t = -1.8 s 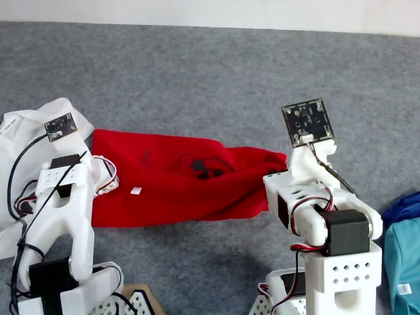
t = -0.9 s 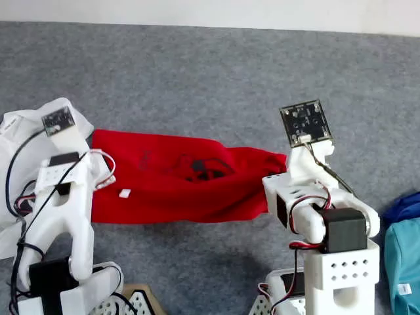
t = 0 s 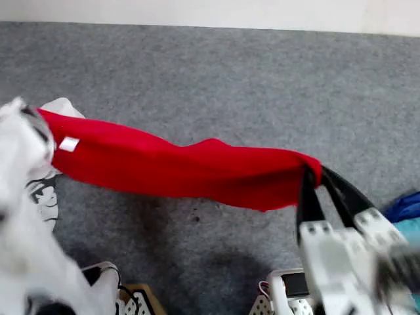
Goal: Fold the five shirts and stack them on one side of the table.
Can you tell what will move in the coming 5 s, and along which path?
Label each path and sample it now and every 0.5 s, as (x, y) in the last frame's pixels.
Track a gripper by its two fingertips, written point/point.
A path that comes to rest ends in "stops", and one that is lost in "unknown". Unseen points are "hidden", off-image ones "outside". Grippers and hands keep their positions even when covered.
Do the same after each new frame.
red T-shirt: (178, 165) (167, 223) (169, 180) (157, 151) (163, 153) (169, 155) (175, 157) (174, 170) (172, 177) stops
left gripper: (30, 121)/(37, 116) (0, 151)/(3, 144) (26, 89)/(33, 85) (44, 66)/(50, 62) (59, 81)/(64, 78) (73, 97)/(78, 94) (88, 113)/(93, 110) (80, 140)/(85, 137) (76, 182)/(81, 179) (72, 196)/(77, 194) (68, 200)/(72, 198)
right gripper: (307, 168)/(320, 167) (330, 191)/(345, 189) (301, 119)/(314, 118) (264, 78)/(274, 77) (265, 81)/(273, 80) (265, 84)/(273, 83) (265, 87)/(273, 86) (257, 125)/(265, 123) (254, 171)/(262, 169) (256, 196)/(264, 194) (259, 209)/(267, 206)

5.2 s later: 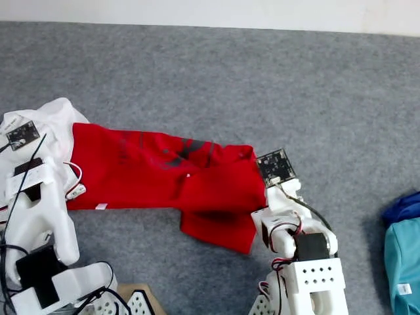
red T-shirt: (170, 180) (170, 180) (171, 180) (171, 180) (171, 180) (171, 181) (171, 181) (171, 181) (171, 181) (172, 180) (179, 171)
left gripper: (66, 201)/(70, 198) (64, 200)/(97, 182) (69, 163)/(91, 154) (96, 163)/(110, 157) (123, 163)/(130, 160) (133, 163)/(138, 161) stops
right gripper: (260, 210)/(268, 207) (261, 211)/(282, 203) (266, 177)/(282, 174) (243, 177)/(255, 173) (220, 176)/(229, 173) (211, 189)/(216, 186) (216, 194)/(222, 191) (230, 169)/(236, 167) (230, 167)/(236, 165) (231, 160)/(237, 158) (246, 141)/(252, 139)

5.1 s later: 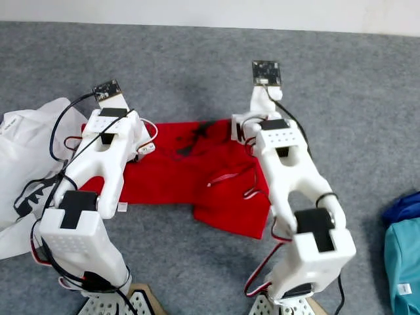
red T-shirt: (180, 169) (182, 169) (184, 169) (185, 168) (189, 166) stops
right gripper: (249, 136)/(255, 135) (263, 135)/(269, 134) (270, 154)/(276, 154) (273, 156)/(279, 155) (280, 145)/(286, 146) (283, 147)/(289, 148) (269, 157)/(275, 157) (251, 168)/(257, 167) (233, 179)/(239, 177) (223, 184)/(229, 181) (226, 180)/(232, 178)

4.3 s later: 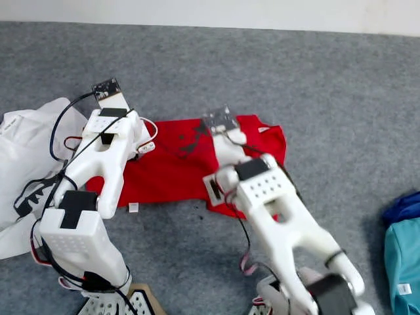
red T-shirt: (190, 165) (190, 165) (190, 165) (190, 165) (190, 167) (192, 169) (192, 169) (193, 168) (198, 164) (201, 163) (203, 163)
left gripper: (133, 161)/(138, 159) (133, 161)/(138, 159) (133, 161)/(138, 159) (133, 161)/(138, 159) (133, 161)/(138, 159) (133, 161)/(138, 159) (133, 161)/(138, 159) (133, 161)/(138, 159) (131, 160)/(136, 158) (120, 154)/(125, 151) (109, 150)/(114, 147)
right gripper: (222, 185)/(228, 182) (225, 182)/(231, 179) (227, 178)/(233, 175) (230, 175)/(236, 172) (238, 202)/(244, 199) (244, 211)/(250, 209) (250, 149)/(256, 148) (256, 139)/(262, 138) (268, 132)/(274, 132) (271, 131)/(277, 131) (274, 132)/(280, 132)

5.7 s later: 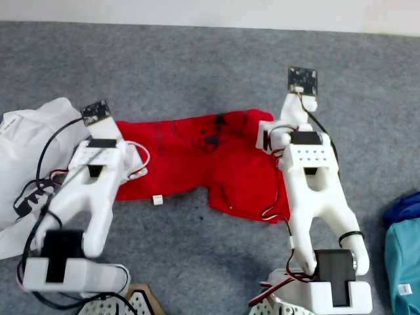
red T-shirt: (203, 163) (199, 161) (192, 161) stops
left gripper: (123, 179)/(127, 176) (115, 180)/(120, 177) (98, 177)/(103, 175) stops
right gripper: (274, 142)/(280, 142) (277, 148)/(283, 148) (271, 158)/(277, 158) (271, 148)/(283, 148) (266, 146)/(283, 146) (249, 154)/(262, 152) (244, 148)/(262, 144) (254, 144)/(270, 142) (250, 146)/(266, 143) (259, 146)/(275, 144) (272, 143)/(287, 143)

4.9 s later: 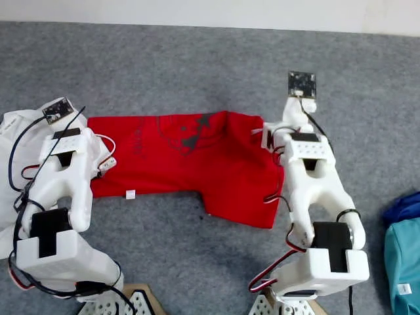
right gripper: (278, 144)/(292, 144) (251, 142)/(268, 139) (243, 146)/(257, 144) (254, 143)/(267, 141) (268, 139)/(280, 139) (271, 160)/(283, 160) (263, 196)/(275, 194) (256, 208)/(269, 205) (248, 212)/(260, 208) (235, 214)/(246, 208) (224, 216)/(234, 208)

